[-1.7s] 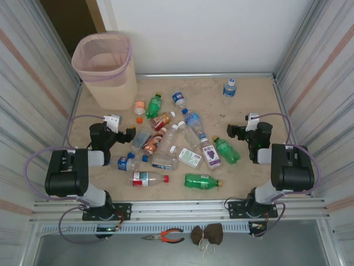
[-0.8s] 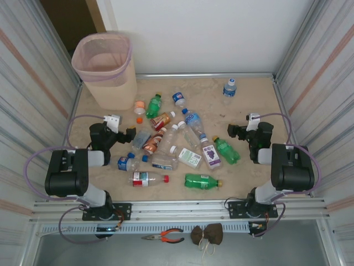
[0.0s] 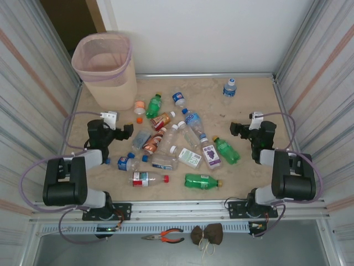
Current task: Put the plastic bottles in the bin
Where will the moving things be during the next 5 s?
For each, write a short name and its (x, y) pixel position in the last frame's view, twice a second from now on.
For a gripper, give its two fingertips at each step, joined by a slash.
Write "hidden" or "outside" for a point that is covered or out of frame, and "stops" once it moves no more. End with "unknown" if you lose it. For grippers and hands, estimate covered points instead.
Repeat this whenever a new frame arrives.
blue-label water bottle with white cap: (229, 92) (229, 92) (229, 92) (229, 92) (229, 91) (228, 89) (212, 99) (203, 106) (201, 108) (196, 105) (176, 86)
robot's left gripper: (114, 120)/(131, 124) (106, 118)/(124, 119) (106, 120)/(124, 118) (107, 122)/(124, 120) (107, 123)/(124, 121) (112, 117)/(128, 117) (157, 94)/(171, 106) (192, 102)/(198, 120) (199, 110)/(203, 123) (200, 111)/(202, 122) (176, 90)/(182, 99)
robot's right gripper: (234, 122)/(251, 121) (235, 109)/(251, 109) (231, 79)/(244, 78) (226, 80)/(236, 79) (227, 81)/(232, 80) (231, 73)/(236, 72) (220, 75)/(224, 74) (203, 91)/(206, 89) (202, 92)/(205, 91) (202, 93)/(206, 91) (213, 90)/(226, 87)

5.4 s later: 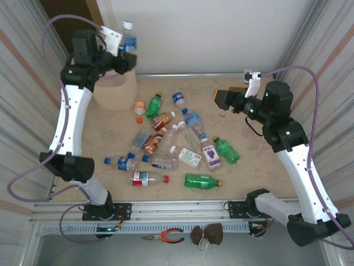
blue-label water bottle with white cap: (129, 47) (108, 46) (108, 54) (106, 64) (102, 72) (103, 80) (106, 86) (109, 91) hidden hidden hidden
bin with pink liner: (106, 71) (106, 71) (106, 71) (107, 75) (106, 84) (102, 90) (100, 94) stops
robot's left gripper: (125, 52)/(136, 57) (103, 54)/(113, 55) (105, 63)/(114, 64) (100, 75)/(110, 76) (95, 81)/(106, 82) (95, 94)/(106, 95) (100, 98)/(110, 98) (105, 103)/(116, 103) (108, 107)/(121, 106) (100, 85)/(115, 85) (90, 87)/(105, 82)
robot's right gripper: (216, 91)/(229, 89) (217, 92)/(231, 91) (218, 92)/(232, 91) (216, 95)/(230, 93) (215, 95)/(229, 94) (212, 97)/(225, 96) (212, 97)/(225, 96) (213, 100)/(226, 98) (215, 101)/(229, 100) stops

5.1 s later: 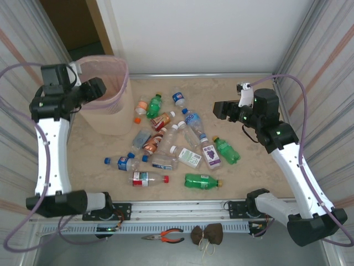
clear Pepsi bottle with blue cap: (122, 163) (122, 163) (122, 163) (122, 163) (123, 163) (120, 161) (118, 158) (114, 137) (109, 102) (103, 68) (109, 77)
robot's left gripper: (88, 92)/(102, 86) (87, 136)/(99, 125) (109, 166)/(116, 152) (119, 169)/(122, 155) (122, 170)/(125, 155) (122, 170)/(126, 158) (118, 167)/(120, 156) (107, 145)/(112, 135) (99, 108)/(107, 104) (100, 65)/(110, 65) (109, 75)/(118, 76)
robot's right gripper: (215, 104)/(228, 103) (215, 111)/(227, 110) (217, 114)/(229, 113) (218, 113)/(231, 112) (220, 113)/(234, 112) (221, 114)/(235, 113) (221, 114)/(235, 113) (222, 113)/(236, 113) (222, 111)/(236, 110) stops

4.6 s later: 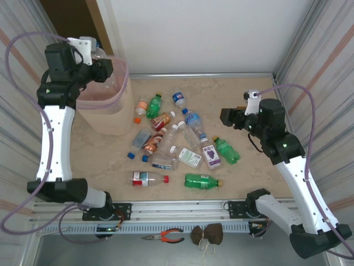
clear Pepsi bottle with blue cap: (105, 65) (110, 80) (114, 92) hidden hidden hidden hidden hidden hidden hidden hidden
robot's left gripper: (100, 62)/(110, 63) (110, 80)/(118, 81) (119, 104)/(126, 104) (118, 111)/(128, 110) (112, 98)/(124, 97) (106, 75)/(119, 77) (131, 69)/(144, 73) (154, 79)/(166, 85) (154, 95)/(165, 101) (152, 102)/(163, 106) (154, 106)/(164, 111)

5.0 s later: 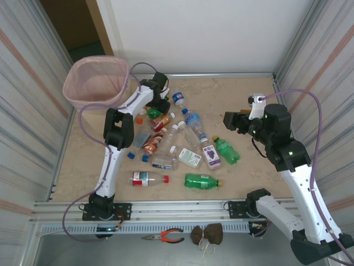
green bottle with yellow cap: (158, 108) (158, 107) (155, 85) (153, 62) (129, 56) (102, 71) (95, 89) (99, 97) hidden hidden hidden
robot's left gripper: (154, 106)/(164, 111) (155, 106)/(164, 110) (155, 88)/(165, 92) (147, 62)/(159, 66) (122, 50)/(137, 55) (89, 72)/(104, 76) (84, 90)/(97, 94) (93, 104)/(105, 107) (98, 111)/(111, 114) (94, 102)/(109, 104) (87, 76)/(104, 78)

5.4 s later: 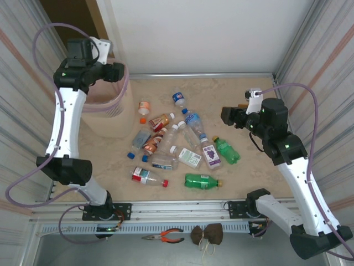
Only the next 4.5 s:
clear bottle with orange cap: (144, 109) (144, 109) (144, 109) (144, 109) (145, 109) (145, 109) (149, 110) (150, 110) (151, 108) (156, 90)
robot's left gripper: (105, 65)/(121, 68) (140, 65)/(155, 72) (160, 83)/(172, 92) (154, 98)/(167, 107) (140, 98)/(153, 102) (142, 104)/(154, 108) (144, 107)/(156, 111) (145, 108)/(156, 111) (146, 105)/(156, 108) (152, 82)/(163, 86)

